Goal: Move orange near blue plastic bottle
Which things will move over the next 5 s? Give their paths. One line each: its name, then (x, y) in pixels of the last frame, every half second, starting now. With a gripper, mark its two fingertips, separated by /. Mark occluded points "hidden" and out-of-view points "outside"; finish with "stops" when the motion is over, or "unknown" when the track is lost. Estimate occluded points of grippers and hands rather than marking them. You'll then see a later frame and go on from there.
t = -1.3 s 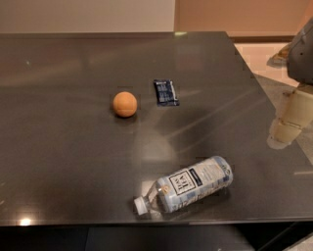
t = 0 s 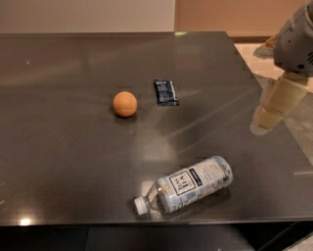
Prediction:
orange: (125, 104) (125, 104) (125, 104) (125, 104) (125, 104) (125, 104) (125, 104) (125, 104) (125, 103) (133, 105) (145, 111)
robot gripper: (255, 53)/(257, 132) (215, 48)/(213, 117) (184, 51)/(179, 110) (164, 58)/(158, 115) (148, 67)/(141, 121) (139, 73)/(133, 124) (133, 76)/(128, 127) (128, 89)/(125, 119) (126, 92)/(125, 114) (132, 92)/(134, 116) (141, 97)/(149, 124)

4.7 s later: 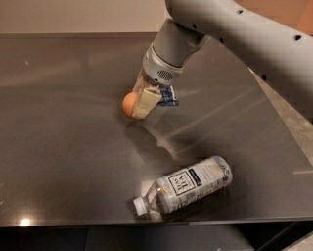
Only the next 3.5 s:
orange: (135, 105) (151, 115) (167, 128) (178, 142) (183, 152) (181, 151) (181, 149) (181, 149)
blue plastic bottle: (188, 186) (188, 186) (188, 186) (189, 187) (189, 187) (189, 187) (192, 192) (195, 196)
robot gripper: (134, 92)/(137, 117) (146, 100)/(156, 127) (158, 114)/(173, 141) (167, 128)/(186, 155) (171, 139)/(193, 165) (169, 138)/(191, 164) (164, 126)/(204, 169) (159, 114)/(217, 175)

